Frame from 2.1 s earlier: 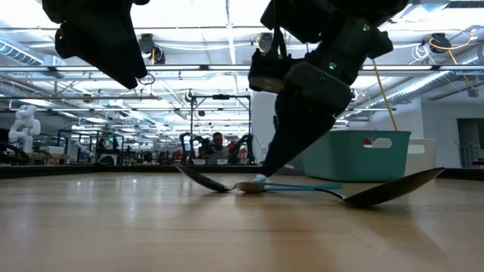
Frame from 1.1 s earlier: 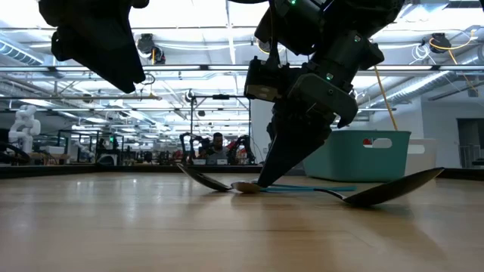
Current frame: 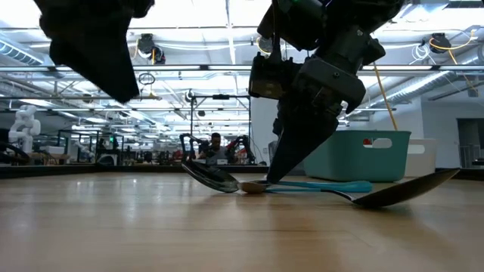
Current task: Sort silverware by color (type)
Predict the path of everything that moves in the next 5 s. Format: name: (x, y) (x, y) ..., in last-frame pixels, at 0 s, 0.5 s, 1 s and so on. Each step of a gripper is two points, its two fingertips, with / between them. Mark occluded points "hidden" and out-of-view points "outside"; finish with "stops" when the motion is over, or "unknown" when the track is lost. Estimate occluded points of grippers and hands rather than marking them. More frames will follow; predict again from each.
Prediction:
silver spoon with teal handle: (271, 181) (272, 181) (272, 181) (272, 181) (272, 181) (272, 181) (272, 181) (272, 181) (272, 181) (275, 180) (289, 144)
robot's left gripper: (128, 102)/(136, 96) (144, 131)/(151, 126) (136, 140)/(150, 118) (158, 157)/(184, 125) (191, 179)/(220, 147) (188, 182)/(208, 164) (195, 180)/(222, 152) (204, 172)/(208, 168) (201, 175)/(214, 161) (209, 183)/(211, 181) (219, 153)/(220, 153)
robot's right gripper: (273, 178)/(273, 178) (275, 179)/(275, 179) (275, 178)/(275, 178) (272, 177)/(272, 177) (274, 178)/(274, 178) (274, 178)/(274, 178) (274, 178)/(274, 178) (274, 178)/(274, 178) (273, 178)/(273, 178) (274, 178)/(274, 178) (281, 124)/(281, 129)

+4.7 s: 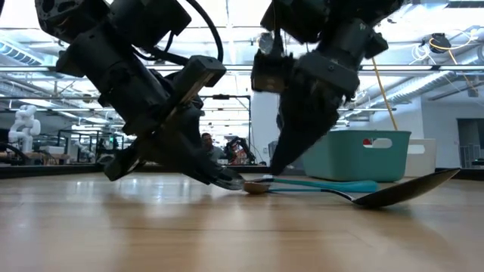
silver spoon with teal handle: (277, 180) (296, 121) (316, 53) (318, 6) hidden hidden hidden hidden hidden hidden hidden
robot's left gripper: (210, 181)/(211, 180) (223, 133)/(223, 132) (258, 70)/(258, 69) (263, 15)/(264, 14) outside outside outside outside outside outside outside
robot's right gripper: (273, 170)/(273, 171) (295, 80)/(295, 90) (324, 18)/(323, 28) outside outside outside outside outside outside outside outside

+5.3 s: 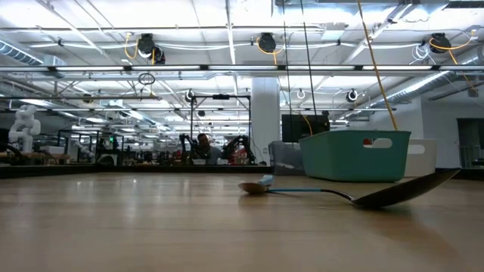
silver spoon with teal handle: hidden hidden hidden (349, 19) (344, 51) (334, 74) (334, 99) (345, 120) (355, 134) hidden hidden
robot's left gripper: outside outside outside outside outside outside (248, 4)/outside (245, 16)/outside stops
robot's right gripper: outside outside outside (381, 8)/(385, 11) (372, 37)/(376, 39) (365, 61)/(369, 63) (364, 85)/(367, 85) (367, 101)/(369, 100) (382, 127)/(384, 126) (378, 137)/(380, 136) (370, 137)/(373, 136)

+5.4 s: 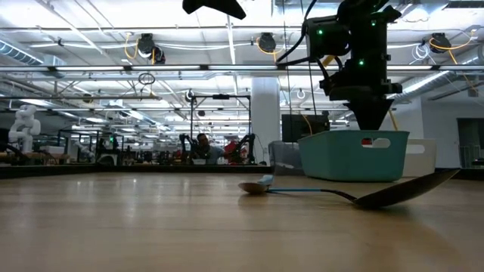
gold spoon with pale handle: (256, 185) (256, 185) (256, 185) (256, 185) (256, 185) (256, 185) (256, 185) (256, 185) (257, 185) (258, 173) (259, 135)
robot's left gripper: (245, 17)/outside (233, 22)/(241, 3) (208, 25)/(213, 2) (200, 31)/(208, 5) (215, 80)/(238, 64) (252, 114)/(278, 106) (244, 146)/(270, 146) (255, 162)/(284, 161) (241, 183)/(270, 186) (261, 185)/(263, 185) (271, 134)/(273, 134)
robot's right gripper: (369, 137)/(373, 135) (359, 112)/(365, 112) (351, 62)/(357, 69) (376, 30)/(382, 45) (443, 7)/(445, 26) (482, 4)/(476, 25) outside (467, 39)/(449, 47) (422, 40)/(409, 44) (407, 30)/(398, 36) (408, 27)/(404, 36)

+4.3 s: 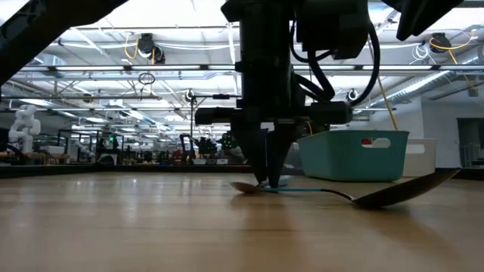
gold spoon with pale handle: (259, 185) (256, 155) (263, 104) (264, 29) (262, 15) (261, 2) (236, 1) (236, 2) (277, 12) (297, 14) (335, 29)
robot's left gripper: (258, 185)/(267, 186) (257, 158)/(258, 158) (272, 109)/(273, 109) (265, 36)/(265, 35) (258, 3)/(258, 2) (270, 1)/outside outside outside outside outside outside
robot's right gripper: (412, 33)/(400, 38) (406, 28)/(401, 36) (416, 13)/(412, 26) outside outside outside outside outside outside outside (365, 4)/(367, 7)

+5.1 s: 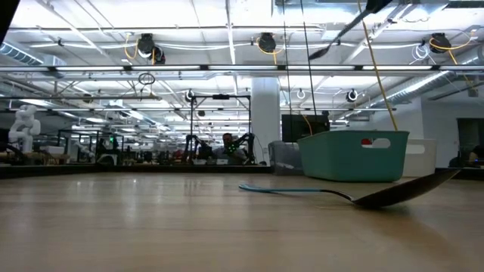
gold spoon with pale handle: (343, 32) (368, 55) (372, 78) (369, 100) (367, 122) (368, 131) (369, 141) (371, 150) hidden hidden hidden
robot's left gripper: outside outside (246, 3)/outside outside outside outside (252, 5)/outside stops
robot's right gripper: (369, 11)/(372, 13) (385, 33)/(389, 34) (397, 63)/(401, 64) (389, 80)/(392, 80) (377, 109)/(380, 109) (377, 125)/(381, 124) (382, 131)/(385, 131) (386, 137)/(390, 136) (390, 140)/(393, 139) (392, 145)/(395, 143) (392, 149)/(396, 148)

